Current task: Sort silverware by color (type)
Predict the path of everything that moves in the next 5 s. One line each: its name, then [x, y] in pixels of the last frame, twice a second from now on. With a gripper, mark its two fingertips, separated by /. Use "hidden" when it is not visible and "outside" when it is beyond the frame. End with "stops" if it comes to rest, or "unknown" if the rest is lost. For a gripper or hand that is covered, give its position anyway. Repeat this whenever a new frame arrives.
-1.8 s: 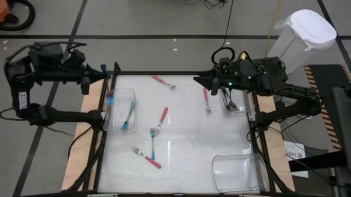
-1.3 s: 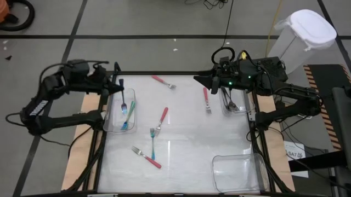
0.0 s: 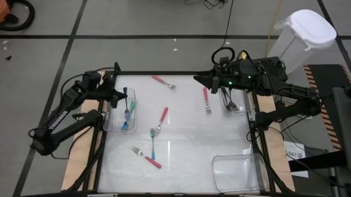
iridescent blue fork: [127, 105] [125, 103] [125, 106] [124, 109] [124, 110] [124, 112] [126, 113] [128, 114] stops
robot's left gripper: [127, 96]/[127, 96] [126, 95]/[127, 95] [126, 100]/[126, 100] [125, 100]/[125, 100] [127, 102]/[127, 102] [125, 103]/[125, 103] [124, 103]/[125, 103] [125, 103]/[127, 103] [125, 95]/[126, 96] [132, 100]/[133, 101] [140, 113]/[142, 116]
robot's right gripper: [194, 77]/[196, 73] [194, 77]/[196, 73] [194, 77]/[196, 74] [194, 77]/[196, 73] [194, 75]/[197, 71] [194, 75]/[197, 71] [194, 75]/[197, 71] [194, 75]/[197, 71] [192, 76]/[195, 72] [181, 87]/[185, 84] [183, 89]/[187, 84]

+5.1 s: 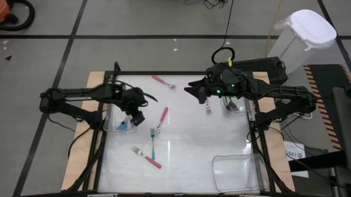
iridescent blue fork: [153, 143] [153, 143] [153, 143] [153, 143] [153, 143] [153, 144] [153, 145] [153, 145] [152, 141] [169, 124] [184, 101]
robot's left gripper: [140, 114]/[143, 119] [148, 121]/[151, 125] [148, 125]/[151, 129] [150, 126]/[152, 130] [151, 127]/[152, 132] [153, 129]/[154, 134] [152, 130]/[153, 133] [153, 131]/[153, 131] [152, 128]/[152, 128] [167, 112]/[167, 112] [175, 88]/[175, 89]
robot's right gripper: [184, 89]/[188, 84] [188, 93]/[192, 89] [189, 98]/[191, 92] [189, 94]/[192, 90] [188, 93]/[191, 89] [188, 91]/[191, 88] [188, 91]/[191, 88] [188, 91]/[191, 88] [188, 91]/[190, 88] [188, 92]/[190, 88] [198, 82]/[201, 78]

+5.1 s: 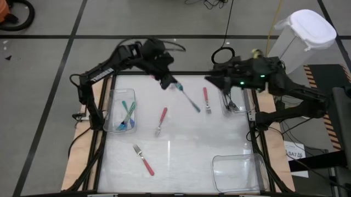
iridescent blue fork: [186, 96] [200, 65] [209, 35] [214, 28] [216, 27] [217, 28] [219, 29] [222, 33] [218, 46] [193, 70] [177, 85]
robot's left gripper: [176, 83]/[176, 83] [184, 56]/[184, 56] [186, 31]/[186, 31] [188, 23]/[188, 23] [189, 24]/[189, 24] [192, 26]/[192, 26] [193, 27]/[193, 27] [192, 39]/[193, 40] [170, 39]/[173, 41] [168, 63]/[170, 66] [165, 75]/[166, 78]
robot's right gripper: [204, 78]/[206, 73] [226, 66]/[229, 60] [233, 55]/[237, 47] [238, 40]/[241, 33] [236, 35]/[237, 28] [234, 32]/[235, 27] [236, 26]/[236, 25] [234, 28]/[234, 27] [233, 36]/[233, 36] [200, 59]/[200, 59] [182, 75]/[182, 74]

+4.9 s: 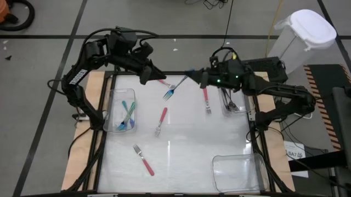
iridescent blue fork: [178, 85] [177, 87] [176, 89] [175, 90] [176, 90] [176, 89] [172, 86] [175, 69] [181, 55] [184, 53] [186, 52]
robot's left gripper: [165, 75]/[166, 78] [166, 78]/[167, 80] [176, 86]/[178, 89] [182, 80]/[184, 84] [184, 81]/[185, 83] [184, 82]/[184, 82] [179, 80]/[179, 80] [179, 66]/[179, 66] [184, 41]/[184, 41] [186, 39]/[186, 39] [190, 42]/[190, 42]
robot's right gripper: [185, 72]/[185, 72] [178, 80]/[179, 80] [178, 81]/[178, 81] [180, 75]/[180, 75] [181, 75]/[181, 75] [181, 74]/[181, 74] [182, 69]/[183, 68] [187, 63]/[187, 60] [186, 66]/[186, 62] [184, 68]/[184, 66] [184, 68]/[184, 68]

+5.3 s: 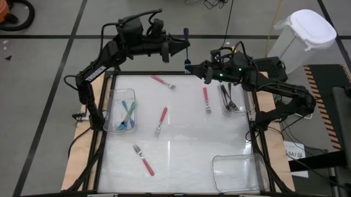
iridescent blue fork: [187, 51] [194, 55] [193, 59] [193, 57] [192, 57] [191, 56] [191, 56] [191, 58] [189, 64] [175, 71] [160, 77]
robot's left gripper: [189, 42]/[190, 44] [186, 39]/[188, 41] [187, 42]/[188, 47] [186, 44]/[184, 49] [189, 41]/[189, 46] [188, 41]/[188, 44] [188, 41]/[188, 41] [188, 41]/[188, 41] [187, 46]/[187, 46] [184, 54]/[184, 54] [163, 62]/[163, 62]
robot's right gripper: [185, 67]/[185, 67] [195, 69]/[195, 69] [194, 74]/[194, 74] [194, 72]/[194, 72] [193, 70]/[193, 70] [192, 71]/[192, 71] [192, 71]/[192, 71] [192, 71]/[192, 71] [192, 72]/[193, 70] [197, 71]/[199, 69] [204, 72]/[205, 69]

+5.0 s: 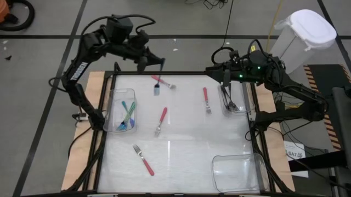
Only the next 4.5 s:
iridescent blue fork: [160, 77] [140, 85] [135, 93] [129, 100] [127, 107] [128, 111] [128, 113] stops
robot's left gripper: [163, 62]/[163, 62] [146, 70]/[146, 70] [127, 76]/[127, 76] [126, 90]/[126, 90] [128, 95]/[128, 95] [128, 96]/[128, 96] [129, 99]/[129, 99] [129, 100]/[129, 100] stops
robot's right gripper: [204, 72]/[205, 69] [204, 74]/[205, 71] [203, 74]/[205, 72] [203, 72]/[205, 70] [200, 73]/[201, 71] [192, 80]/[193, 78] stops

